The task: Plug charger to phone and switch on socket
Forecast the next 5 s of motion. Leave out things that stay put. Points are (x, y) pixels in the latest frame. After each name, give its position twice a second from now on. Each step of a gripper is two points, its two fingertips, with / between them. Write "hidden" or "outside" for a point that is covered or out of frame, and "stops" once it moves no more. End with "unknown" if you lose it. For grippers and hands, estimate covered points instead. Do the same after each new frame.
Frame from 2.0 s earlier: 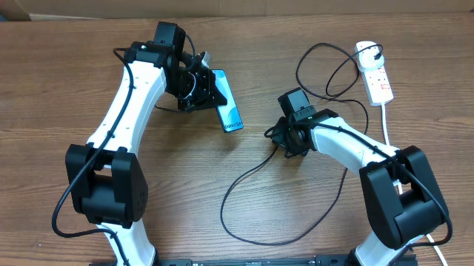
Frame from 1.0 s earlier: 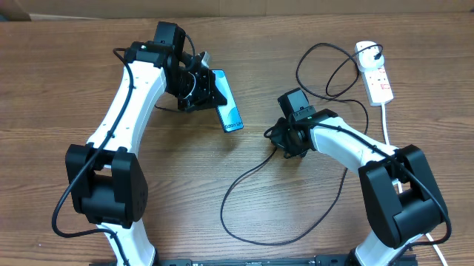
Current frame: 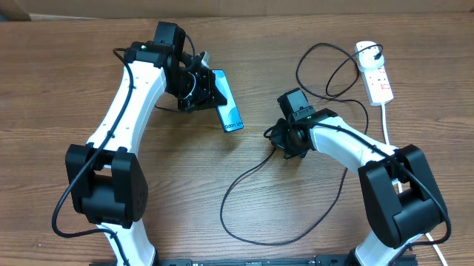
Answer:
blue-screen smartphone: (227, 100) (228, 98) (232, 95) (231, 85) (230, 75) (228, 76) (226, 78) stops
robot's left gripper: (224, 103)/(224, 103) (224, 103)/(224, 103) (228, 101)/(228, 101) (225, 77)/(225, 77) (229, 74)/(229, 74) (227, 78)/(227, 78) stops
robot's right gripper: (276, 143)/(281, 146) (278, 144)/(279, 145) (274, 144)/(274, 144) (258, 149)/(258, 149) (254, 148)/(254, 148) (277, 148)/(277, 148) (309, 161)/(310, 162) (308, 159)/(315, 164) (308, 162)/(310, 164) (305, 159)/(312, 164) (304, 162)/(309, 167)

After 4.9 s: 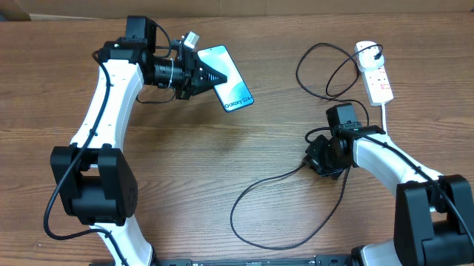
blue-screen smartphone: (225, 79) (225, 79) (226, 79) (228, 81) (233, 86) (237, 92) (239, 98) (240, 104) (240, 110) (242, 111) (244, 112)
robot's left gripper: (225, 80)/(225, 80) (225, 81)/(225, 81) (225, 81)/(225, 81) (228, 78)/(228, 78) (236, 77)/(236, 77) (239, 93)/(239, 93) (239, 100)/(239, 100) (239, 108)/(239, 107) (240, 111)/(240, 111) (244, 113)/(244, 113) (244, 113)/(244, 113)
robot's right gripper: (305, 162)/(311, 167) (306, 163)/(308, 166) (307, 163)/(307, 163) (287, 145)/(287, 145) (274, 159)/(274, 159) (257, 168)/(257, 168) (261, 162)/(261, 162) (257, 165)/(257, 165) (256, 166)/(256, 166) stops

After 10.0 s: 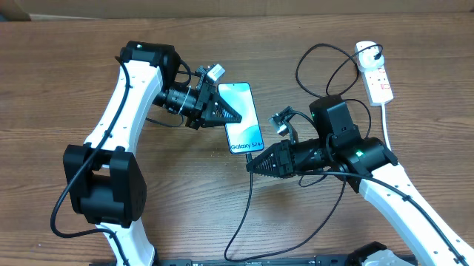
blue-screen smartphone: (241, 118) (241, 115) (241, 117) (244, 111) (237, 97) (233, 95) (244, 97) (244, 99) (243, 102) (240, 104) (239, 105)
robot's left gripper: (241, 121)/(241, 121) (241, 119)/(241, 119) (241, 121)/(241, 121) (244, 115)/(244, 114) (237, 99)/(237, 99) (233, 100)/(234, 99) (244, 99)/(244, 99) (244, 104)/(244, 104) (243, 106)/(243, 106) (237, 109)/(241, 107) (232, 114)/(241, 108)
robot's right gripper: (250, 167)/(250, 167) (248, 164)/(249, 164) (247, 160)/(249, 160) (242, 158)/(257, 160) (259, 160)/(287, 166) (268, 159)/(299, 166) stops

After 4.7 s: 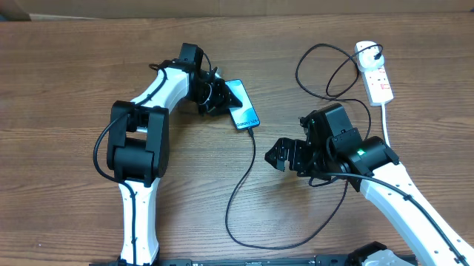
robot's left gripper: (235, 111)/(241, 106) (227, 117)/(237, 110) (205, 110)/(218, 102) (181, 103)/(203, 101) (161, 175)/(188, 178) (142, 197)/(181, 198) (138, 197)/(178, 196) (133, 196)/(174, 194) (133, 200)/(174, 197) (132, 200)/(173, 196) (129, 199)/(170, 195)
robot's right gripper: (269, 159)/(300, 166) (269, 159)/(300, 167) (269, 159)/(300, 167) (270, 163)/(302, 170) (269, 160)/(300, 167) (269, 160)/(300, 167) (273, 136)/(304, 144) (384, 46)/(419, 72) (415, 31)/(445, 55) (399, 61)/(429, 79) (393, 68)/(422, 85)

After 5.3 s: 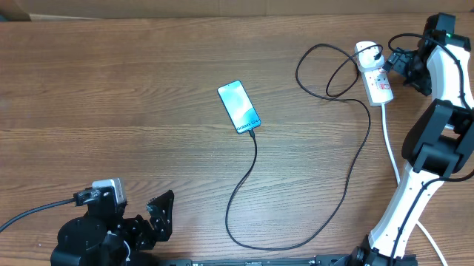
robot's right gripper: (389, 70)/(417, 87) (389, 68)/(417, 85) (388, 69)/(416, 87) (389, 69)/(416, 87) (386, 72)/(413, 89) (385, 72)/(412, 89) (384, 72)/(411, 89) (380, 73)/(407, 90) (373, 76)/(399, 93) (414, 49)/(442, 76) (413, 58)/(445, 88)

